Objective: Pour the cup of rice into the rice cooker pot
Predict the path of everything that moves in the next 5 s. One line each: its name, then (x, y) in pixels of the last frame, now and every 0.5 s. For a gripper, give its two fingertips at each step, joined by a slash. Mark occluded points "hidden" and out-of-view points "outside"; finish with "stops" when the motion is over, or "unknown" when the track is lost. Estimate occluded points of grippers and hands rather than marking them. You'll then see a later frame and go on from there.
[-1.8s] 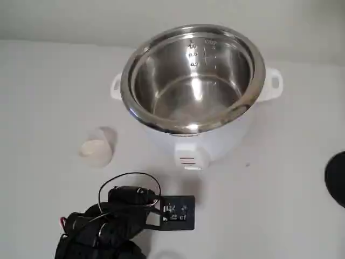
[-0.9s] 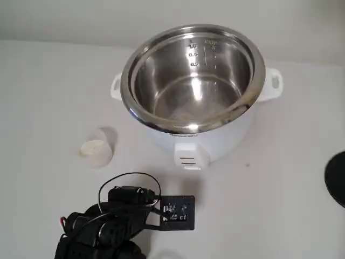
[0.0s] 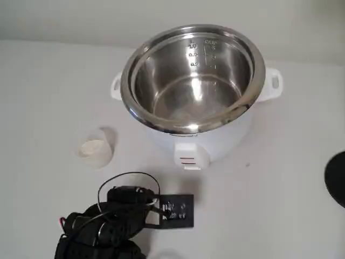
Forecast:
translucent plastic cup: (95, 148) (95, 148) (95, 148) (95, 148) (95, 148) (98, 141) (100, 134) (105, 125) (105, 109) (95, 85) (87, 86)
white rice: (95, 152) (95, 152) (95, 152) (95, 152) hidden hidden (102, 133) hidden hidden (95, 89) (87, 90)
black robot gripper: (147, 192)/(150, 196) (107, 180)/(123, 192) (59, 162)/(101, 154) (79, 164)/(130, 149) (79, 158)/(126, 145) (82, 148)/(122, 135) (85, 137)/(118, 125) (91, 127)/(122, 115) (91, 110)/(123, 99) (79, 86)/(113, 77) (69, 86)/(106, 78)

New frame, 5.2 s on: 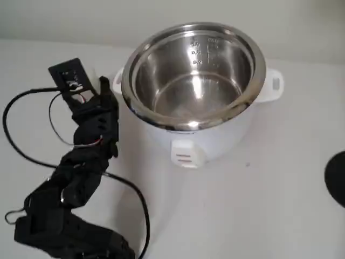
translucent plastic cup: (84, 86) (72, 76) (107, 31) (144, 36) (169, 42) (171, 43) (149, 34) (85, 35) (146, 33) (169, 52) (137, 68)
white rice: (84, 91) (73, 81) (107, 37) (147, 47) (178, 64) (190, 85) (195, 93) (197, 96) stops
black robot gripper: (65, 86)/(103, 78) (50, 77)/(91, 67) (78, 18)/(128, 26) (125, 12)/(155, 48) (162, 14)/(164, 63) (167, 14)/(163, 66) (137, 7)/(146, 56) (58, 21)/(102, 49) (129, 0)/(146, 56) (171, 16)/(153, 68) (131, 44)/(134, 78)

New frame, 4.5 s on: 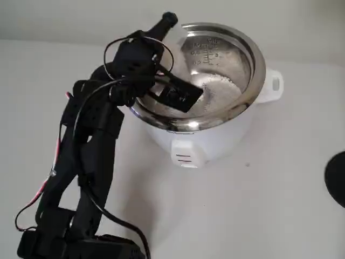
translucent plastic cup: (169, 52) (137, 68) (105, 85) (74, 101) (81, 118) (89, 135) (91, 141) (90, 141) (88, 141) (92, 141) (92, 141)
black robot gripper: (171, 16)/(153, 68) (131, 44)/(134, 78) (91, 72)/(115, 87) (51, 100)/(95, 97) (62, 116)/(101, 110) (72, 133)/(106, 123) (75, 141)/(107, 128) (74, 143)/(106, 128) (70, 144)/(104, 126) (65, 146)/(108, 125) (53, 137)/(111, 115)

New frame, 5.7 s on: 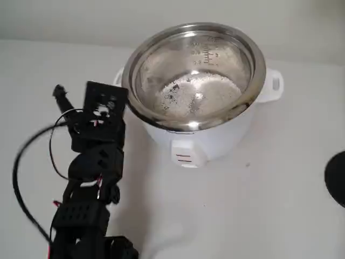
black robot gripper: (58, 88)/(119, 112) (114, 104)/(138, 134) (151, 140)/(155, 149) (154, 163)/(158, 168) (154, 182)/(157, 187) (153, 193)/(156, 198) stops

